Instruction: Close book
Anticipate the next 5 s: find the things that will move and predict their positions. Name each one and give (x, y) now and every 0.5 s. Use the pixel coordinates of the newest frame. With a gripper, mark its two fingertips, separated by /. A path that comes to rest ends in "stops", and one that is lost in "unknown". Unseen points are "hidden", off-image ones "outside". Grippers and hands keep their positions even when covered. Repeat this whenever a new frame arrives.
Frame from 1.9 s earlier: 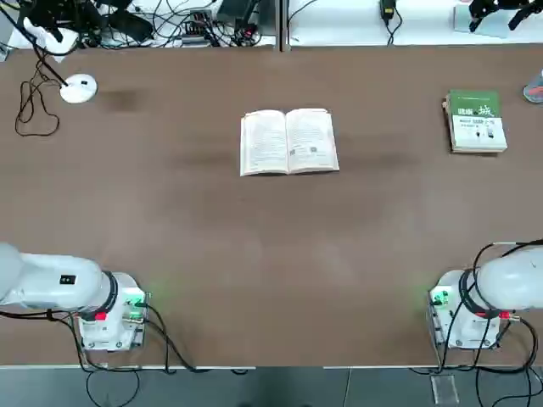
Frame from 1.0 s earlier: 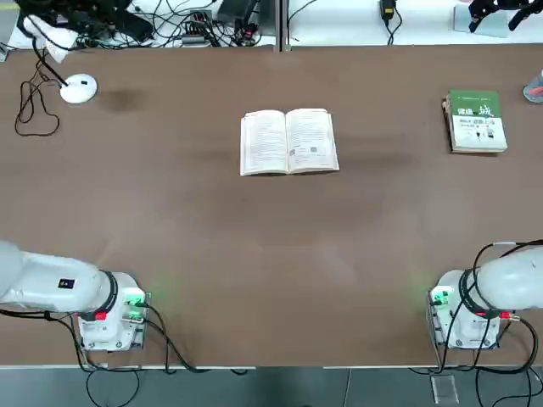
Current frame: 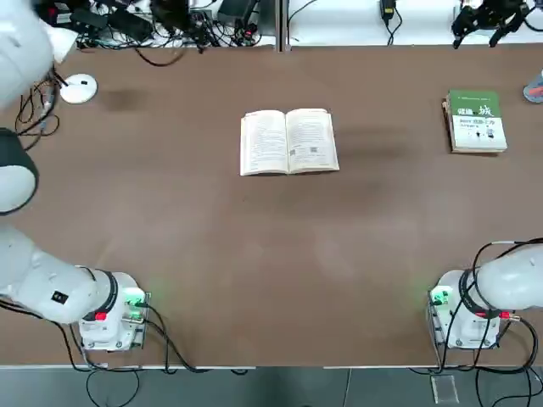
left gripper: (173, 39)/(202, 52) (204, 55)/(224, 60) (234, 71)/(246, 67) (258, 83)/(265, 74) (263, 88)/(270, 81) (270, 95)/(276, 88) (273, 100)/(279, 93) (273, 101)/(279, 94) stops
right gripper: (456, 47)/(492, 46) (441, 57)/(464, 55) (426, 66)/(437, 63) (405, 76)/(408, 74) (382, 83)/(385, 84) (364, 90)/(367, 93) (349, 98)/(351, 101) (343, 106)/(344, 109) (336, 113)/(337, 116) (327, 119)/(329, 122) (326, 123)/(328, 126)

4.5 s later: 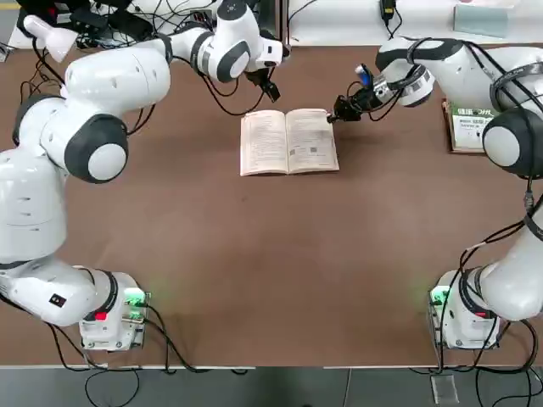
right gripper: (327, 119)/(329, 122) (326, 123)/(328, 126) (324, 127)/(326, 131) (322, 131)/(325, 135) (321, 134)/(324, 138) (320, 137)/(322, 140) stops

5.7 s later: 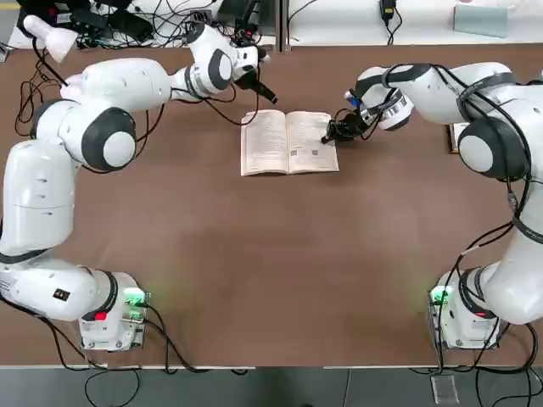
left gripper: (273, 104)/(277, 99) (274, 110)/(278, 104) (277, 114)/(280, 109) (277, 117)/(280, 112) (277, 119)/(281, 114) (275, 119)/(279, 114) (274, 117)/(277, 112) (274, 116)/(278, 111) (275, 119)/(278, 114) stops

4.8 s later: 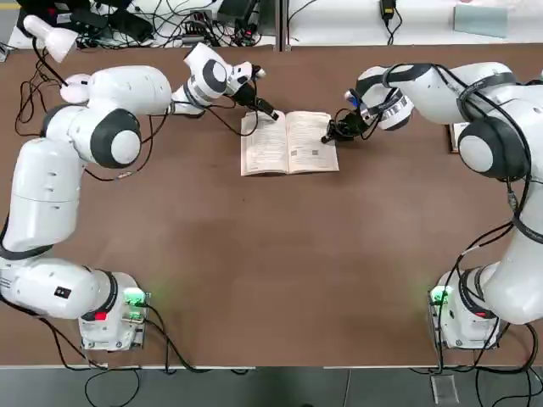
white paperback book: (288, 142) (289, 142) (290, 142) (291, 142) (294, 140) (298, 139) (302, 138) (305, 136) (311, 138) stops
left gripper: (275, 120)/(279, 115) (276, 121)/(280, 116) (277, 121)/(280, 116) (277, 119)/(280, 114) (277, 115)/(280, 111) (277, 111)/(281, 106) (278, 108)/(283, 102) (274, 109)/(284, 101) (271, 108)/(284, 98) (267, 99)/(282, 90) (263, 90)/(281, 81)
right gripper: (321, 140)/(323, 143) (321, 140)/(324, 143) (322, 140)/(324, 143) (322, 140)/(324, 143) (322, 139)/(325, 143) (322, 139)/(325, 142) (322, 139)/(325, 142) (323, 139)/(325, 142) (324, 137)/(327, 141) (329, 132)/(332, 135) (334, 126)/(336, 130)

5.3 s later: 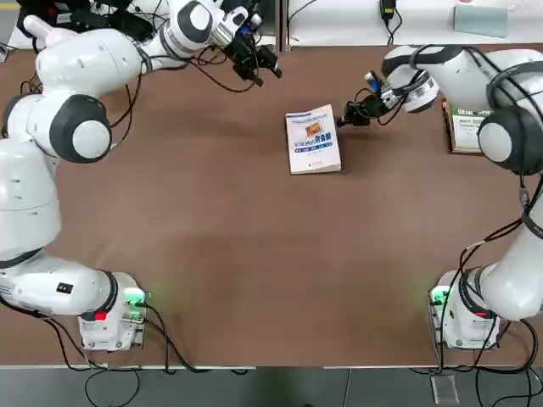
left gripper: (260, 85)/(280, 76) (245, 67)/(268, 61) (222, 46)/(247, 42) (188, 34)/(216, 30) (156, 24)/(190, 21) (114, 23)/(151, 24) (84, 28)/(122, 30) (71, 40)/(109, 43) (68, 57)/(105, 61) (64, 69)/(101, 73) (63, 72)/(100, 75)
right gripper: (337, 123)/(339, 126) (355, 116)/(357, 120) (371, 107)/(373, 110) (390, 94)/(393, 98) (406, 82)/(409, 86) (418, 68)/(436, 64) (427, 50)/(457, 45) (441, 35)/(475, 32) (457, 28)/(494, 26) (462, 27)/(500, 26) (464, 30)/(502, 29)

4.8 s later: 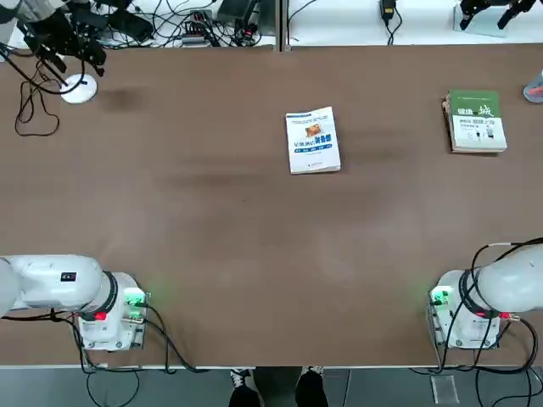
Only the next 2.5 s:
left gripper: (64, 71)/(101, 75) (60, 72)/(98, 74) (57, 72)/(95, 74) (53, 71)/(91, 74) (47, 70)/(86, 71) (49, 66)/(89, 67)

